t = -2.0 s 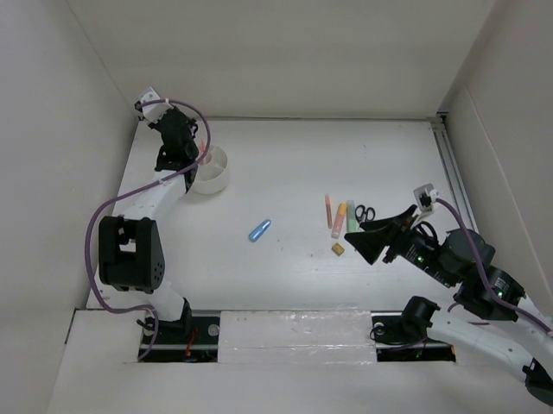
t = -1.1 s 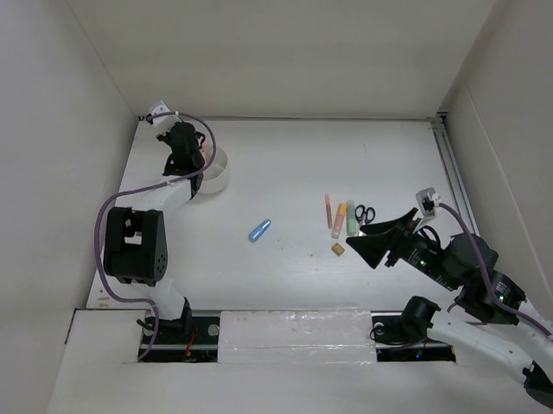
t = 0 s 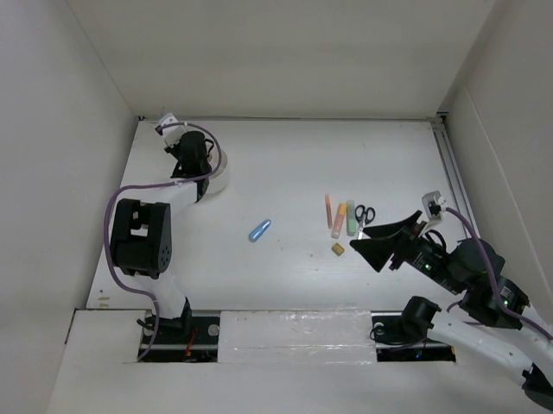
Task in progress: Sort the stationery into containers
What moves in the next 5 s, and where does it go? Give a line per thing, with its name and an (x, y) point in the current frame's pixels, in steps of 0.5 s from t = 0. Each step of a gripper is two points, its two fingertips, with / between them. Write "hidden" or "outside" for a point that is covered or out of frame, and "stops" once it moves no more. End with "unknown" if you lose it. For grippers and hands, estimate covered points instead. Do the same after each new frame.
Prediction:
thin orange pen: (328, 211) (328, 211) (328, 211) (328, 211) (328, 211) (328, 211) (326, 211) (321, 211) (309, 189) (268, 144) (197, 122)
robot's left gripper: (182, 142)/(184, 141) (187, 142)/(189, 141) (182, 141)/(193, 132) (219, 108)/(250, 92) (304, 189)/(334, 189) (316, 191)/(346, 190) (313, 202)/(335, 202) (319, 204)/(324, 204) (324, 204)/(326, 204) (258, 109)/(260, 108) (167, 109)/(169, 107)
robot's right gripper: (350, 240)/(363, 229) (352, 240)/(365, 229) (352, 240)/(365, 229) (372, 230)/(387, 221) (387, 228)/(408, 222) (391, 232)/(410, 226) (397, 236)/(414, 230) (401, 239)/(417, 231) (401, 241)/(416, 233) (392, 241)/(407, 232) (373, 237)/(392, 228)

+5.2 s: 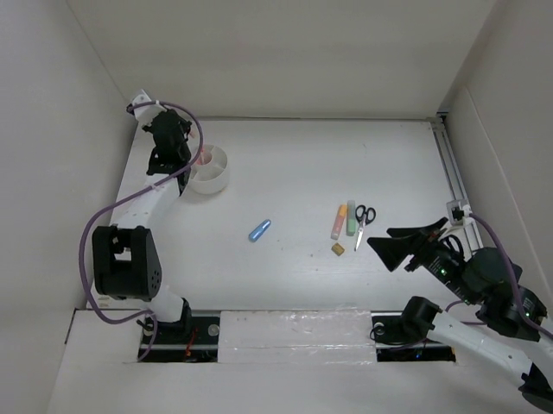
thin orange pen: (190, 130) (195, 140) (203, 150) hidden hidden hidden hidden hidden hidden (200, 159) hidden
robot's left gripper: (170, 112)/(171, 110) (175, 119)/(177, 117) (184, 130)/(186, 129) (182, 136)/(183, 135) (188, 140)/(189, 139) (185, 141)/(188, 140) (186, 144)/(188, 142) (187, 145)/(192, 141) (188, 131)/(217, 114) (194, 76)/(231, 69) (232, 155)/(261, 156)
robot's right gripper: (368, 237)/(387, 229) (363, 240)/(382, 231) (364, 240)/(383, 231) (366, 239)/(383, 230) (367, 239)/(385, 230) (370, 240)/(386, 230) (370, 240)/(386, 230) (370, 240)/(386, 230) (369, 240)/(387, 230) (379, 228)/(400, 225) (357, 226)/(382, 220)

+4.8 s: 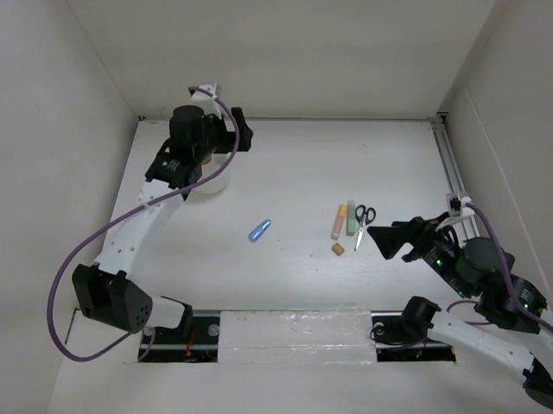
blue correction tape: (259, 230) (259, 230) (259, 230) (259, 230) (259, 230) (271, 204) (257, 152) (190, 106) (178, 117) hidden hidden
robot's left gripper: (220, 132)/(253, 132) (250, 170)/(280, 174) (261, 201)/(291, 210) (248, 217)/(276, 227) (253, 225)/(273, 232) (267, 226)/(271, 228) (270, 124)/(275, 124) (163, 96)/(167, 92) (163, 112)/(167, 108) (178, 124)/(181, 121) (178, 134)/(181, 130)
robot's right gripper: (369, 226)/(392, 222) (347, 226)/(372, 218) (343, 228)/(367, 219) (342, 236)/(363, 224) (344, 239)/(363, 224) (344, 239)/(364, 223) (344, 236)/(364, 222) (341, 233)/(363, 220) (337, 234)/(359, 222) (336, 236)/(357, 223) (341, 236)/(361, 223)

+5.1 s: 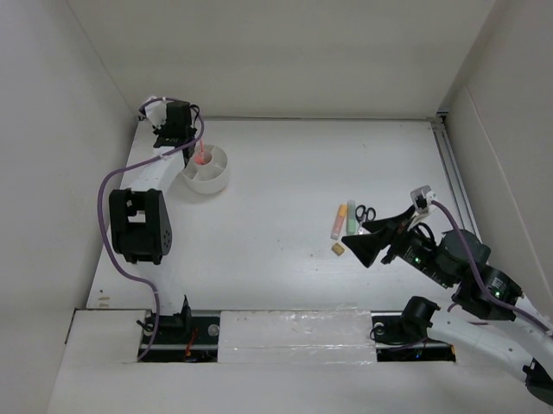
robot's left gripper: (178, 134)/(182, 131) (179, 138)/(182, 135) (181, 142)/(185, 139) (184, 139)/(187, 136) (187, 141)/(190, 138) (196, 143)/(199, 140) stops

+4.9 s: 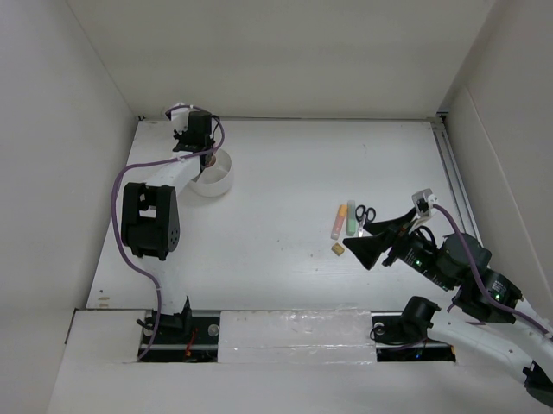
white round divided organizer: (209, 173) (210, 173) (211, 173) (211, 173) (211, 173) (211, 173) (211, 173) (211, 173) (211, 173) (213, 175) (219, 179)
robot's left gripper: (195, 144)/(199, 141) (198, 143)/(201, 141) (198, 144)/(202, 142) (196, 145)/(200, 142) (196, 145)/(201, 142) (196, 146)/(200, 142) (195, 146)/(200, 142) (195, 145)/(200, 142) (194, 146)/(199, 143) (194, 145)/(199, 142) (205, 146)/(210, 143)

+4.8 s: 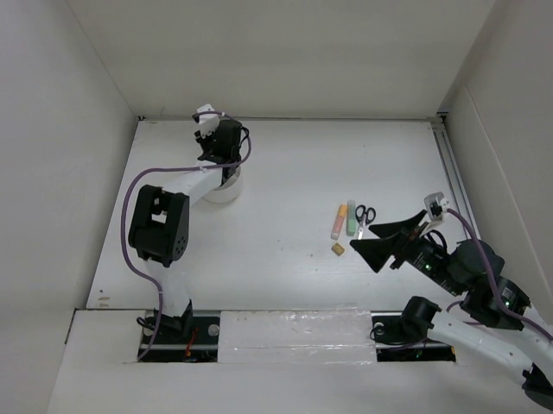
robot's left gripper: (206, 146)/(211, 143) (204, 147)/(209, 144) (202, 147)/(209, 143) (179, 123)/(208, 104) (285, 123)/(322, 127) (320, 189)/(348, 204) (321, 198)/(348, 212) (319, 207)/(344, 221) (320, 206)/(345, 219) (325, 209)/(340, 217) (334, 212)/(337, 214)
robot's right gripper: (351, 240)/(369, 226) (353, 240)/(371, 227) (353, 240)/(371, 227) (353, 240)/(371, 226) (422, 215)/(443, 215) (418, 227)/(440, 226) (416, 230)/(437, 229) (414, 232)/(436, 229) (415, 235)/(437, 231) stops

